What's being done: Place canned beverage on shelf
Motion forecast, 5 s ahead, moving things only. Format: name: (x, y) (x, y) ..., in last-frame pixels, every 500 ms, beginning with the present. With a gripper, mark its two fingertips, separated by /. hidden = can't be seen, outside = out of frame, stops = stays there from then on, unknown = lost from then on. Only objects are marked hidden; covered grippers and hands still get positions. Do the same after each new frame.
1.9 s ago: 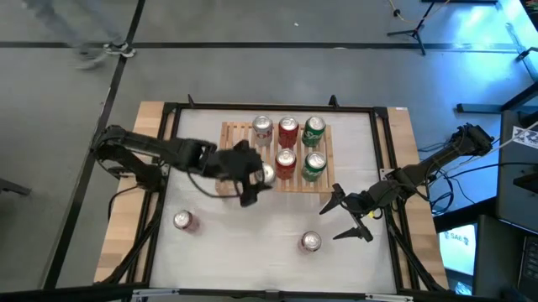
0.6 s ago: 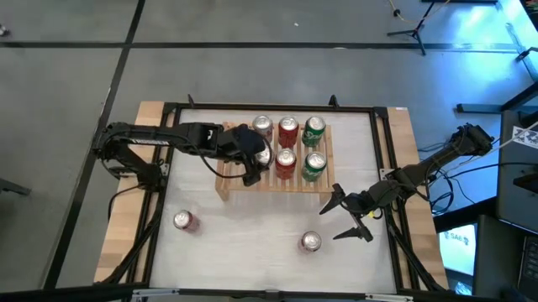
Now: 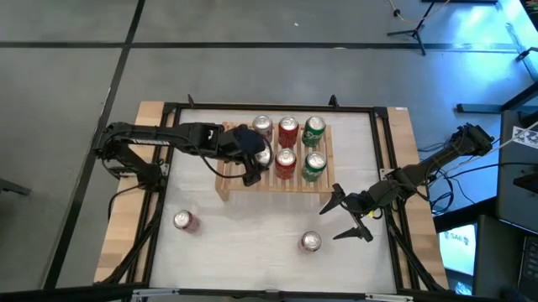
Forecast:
robot's left gripper: (263, 149)/(268, 167) (263, 148)/(268, 167) (263, 147)/(269, 166) (265, 138)/(270, 158) (246, 151)/(251, 176) (249, 195)/(253, 220) (254, 208)/(257, 232) stops
robot's right gripper: (332, 238)/(320, 215) (332, 238)/(320, 215) (332, 238)/(320, 215) (332, 238)/(320, 215) (332, 238)/(320, 216) (335, 249)/(323, 226) (337, 256)/(330, 232) (330, 253)/(328, 232) (322, 253)/(322, 233) stops

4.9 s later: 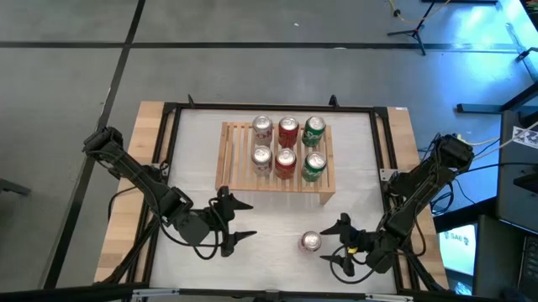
maroon soda can: (309, 242) (309, 242) (309, 242) (309, 242) (309, 242) (307, 238) (306, 235) (303, 237) (297, 234) (293, 237) (287, 242)
robot's left gripper: (254, 208)/(257, 231) (254, 208)/(257, 231) (254, 208)/(257, 231) (254, 208)/(257, 231) (254, 208)/(257, 231) (254, 208)/(257, 231) (254, 208)/(257, 231) (255, 207)/(257, 231) (257, 206)/(259, 230) (264, 212)/(262, 237) (273, 215)/(269, 243)
robot's right gripper: (320, 256)/(320, 235) (321, 259)/(320, 237) (318, 253)/(319, 231) (311, 255)/(313, 233) (309, 251)/(311, 230) (305, 247)/(308, 226) (302, 242)/(305, 225) (300, 245)/(301, 228) (295, 242)/(295, 224) (294, 244)/(293, 224) (290, 254)/(286, 231)

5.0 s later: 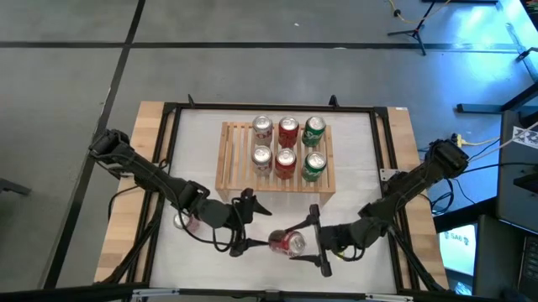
maroon soda can: (287, 242) (277, 234) (276, 232) (275, 230) (273, 228) (273, 228) (273, 228) (271, 229) (265, 230) (249, 196) (238, 162)
robot's left gripper: (273, 215)/(269, 243) (274, 219)/(269, 247) (278, 214)/(274, 242) (279, 215)/(274, 243) (280, 218)/(276, 243) (280, 220)/(276, 240) (279, 220)/(276, 240) (278, 222)/(275, 241) (273, 226)/(269, 247) (258, 191)/(257, 213) (236, 134)/(240, 155)
robot's right gripper: (290, 254)/(286, 231) (280, 246)/(276, 222) (275, 237)/(270, 214) (275, 237)/(270, 214) (276, 238)/(270, 215) (276, 238)/(271, 216) (276, 238)/(271, 216) (275, 236)/(270, 209) (284, 232)/(278, 203) (302, 223)/(295, 193) (304, 218)/(298, 188)

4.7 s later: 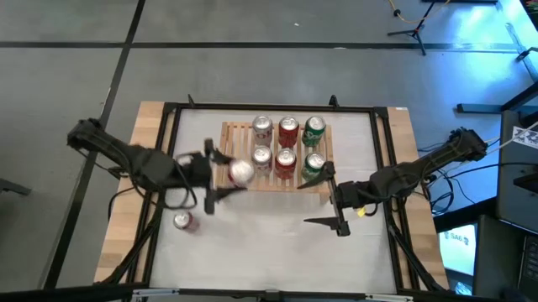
maroon soda can: (240, 173) (236, 155) (233, 138) (232, 128) (234, 128) stops
robot's left gripper: (246, 165)/(248, 187) (239, 130)/(243, 149) (236, 119)/(240, 135) (233, 119)/(237, 133) (238, 120)/(243, 133) (238, 121)/(244, 134) (238, 121)/(244, 136) (238, 121)/(244, 136) (237, 120)/(244, 137) (230, 124)/(237, 141) (225, 136)/(224, 155)

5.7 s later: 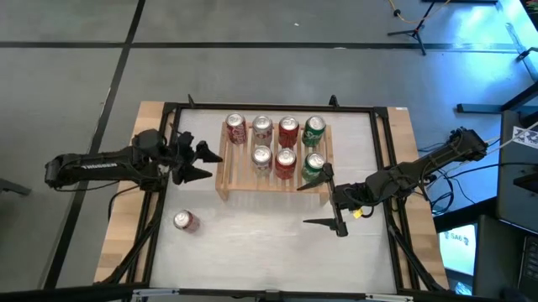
robot's left gripper: (223, 160)/(213, 174) (222, 174)/(211, 187) (216, 186)/(215, 203) (191, 201)/(197, 223) (179, 214)/(182, 238) (179, 213)/(181, 238) (181, 211)/(184, 236) (181, 211)/(184, 236) (185, 207)/(187, 233) (186, 207)/(185, 233) (179, 205)/(179, 230)
robot's right gripper: (303, 220)/(297, 191) (303, 220)/(297, 191) (303, 220)/(297, 191) (305, 222)/(298, 193) (338, 202)/(330, 173) (347, 195)/(341, 170) (355, 189)/(350, 165) (356, 189)/(351, 165) (345, 176)/(345, 154) (337, 175)/(340, 155) (338, 176)/(339, 157)

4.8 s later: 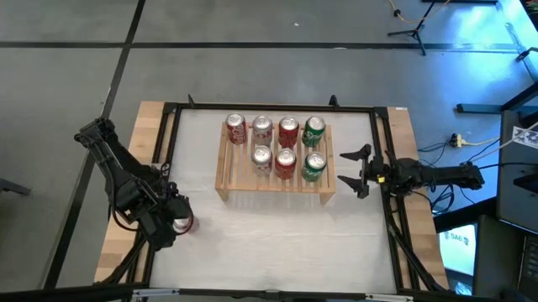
robot's left gripper: (181, 208)/(180, 234) (180, 203)/(179, 228) (181, 204)/(181, 228) (183, 205)/(183, 228) (189, 206)/(190, 229) (188, 208)/(187, 231) (191, 207)/(187, 230) (189, 210)/(183, 231) (188, 210)/(185, 231) (188, 212)/(185, 229) (193, 212)/(192, 229)

